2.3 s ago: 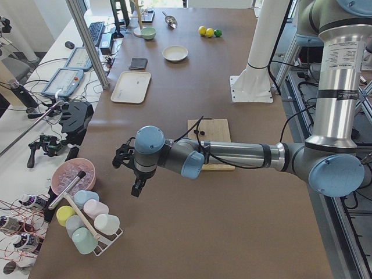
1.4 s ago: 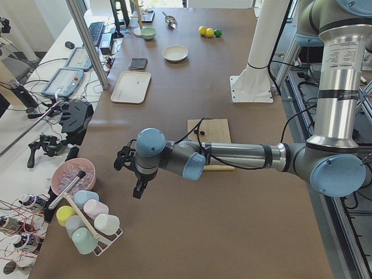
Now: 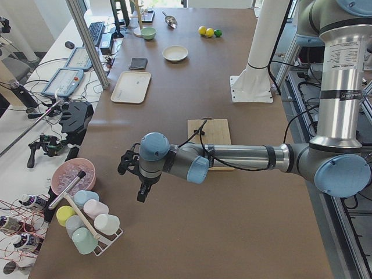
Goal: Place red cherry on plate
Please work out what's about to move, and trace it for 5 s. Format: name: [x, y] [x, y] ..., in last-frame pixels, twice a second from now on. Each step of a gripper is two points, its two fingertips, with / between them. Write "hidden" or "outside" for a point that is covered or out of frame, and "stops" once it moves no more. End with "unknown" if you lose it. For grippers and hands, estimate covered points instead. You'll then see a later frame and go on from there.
robot's left gripper: [143, 198]/[152, 178] [143, 198]/[152, 178] [144, 199]/[152, 179] [144, 199]/[152, 179] [145, 199]/[154, 179] [143, 193]/[153, 174] [139, 190]/[150, 172] [136, 186]/[145, 168] [135, 185]/[144, 166] [136, 185]/[144, 166] [138, 187]/[146, 168]
robot's right gripper: [183, 7]/[184, 2] [183, 7]/[184, 2] [183, 7]/[184, 2] [183, 7]/[184, 3] [182, 8]/[183, 3] [176, 17]/[177, 12] [173, 33]/[172, 28] [174, 46]/[173, 40] [176, 53]/[176, 48] [175, 52]/[175, 50] [174, 50]/[174, 49]

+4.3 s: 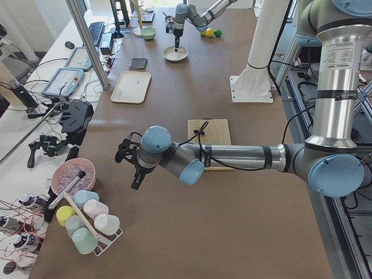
cream round plate: [175, 53] [174, 54] [173, 55] [173, 63] [173, 71] [175, 77] [177, 83] [178, 87] stops
robot's left gripper: [135, 185]/[144, 166] [137, 186]/[145, 167] [140, 189]/[148, 170] [144, 193]/[152, 173] [146, 196]/[154, 176] [148, 197]/[155, 177] [149, 197]/[156, 177] [149, 197]/[156, 177] [147, 185]/[153, 166] [159, 159]/[163, 141] [177, 144]/[180, 128]
robot's right gripper: [176, 53]/[176, 50] [174, 50]/[174, 50] [172, 48]/[172, 48] [168, 50]/[168, 50] [172, 67]/[172, 67] [177, 80]/[177, 80] [178, 82]/[178, 82] [177, 81]/[177, 80] [173, 77]/[173, 75] [165, 61]/[165, 58] [159, 47]/[159, 42]

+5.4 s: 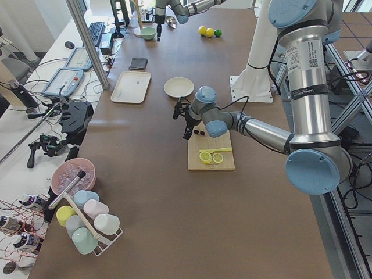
pair of dark red cherries: [199, 133] [199, 133] [199, 133] [199, 133] [199, 133] [199, 132] [195, 127] [191, 123] [187, 105] [184, 90] [183, 88]
robot's left gripper: [185, 138]/[188, 125] [194, 134]/[198, 122] [197, 135]/[201, 125] [198, 137]/[201, 129] [199, 138]/[202, 129] [200, 135]/[202, 132] [200, 134]/[201, 132] [193, 126]/[193, 124] [184, 103]/[184, 102] [187, 91]/[187, 90] [187, 87]/[187, 86]

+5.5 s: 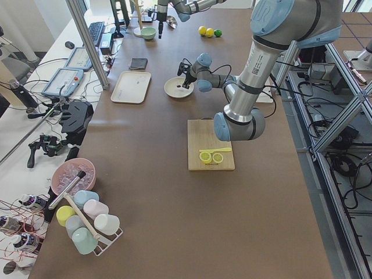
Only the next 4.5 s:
robot's left gripper: [183, 88]/[184, 87] [174, 92]/[176, 85] [154, 103]/[157, 92] [138, 138]/[142, 124] [139, 179]/[143, 161] [143, 199]/[148, 177] [139, 202]/[144, 180] [138, 204]/[143, 182] stops
robot's right gripper: [160, 41]/[160, 37] [161, 40]/[161, 36] [160, 32]/[161, 28] [165, 21]/[165, 16] [172, 14]/[171, 9] [176, 9]/[176, 5] [175, 9]/[175, 4] stops

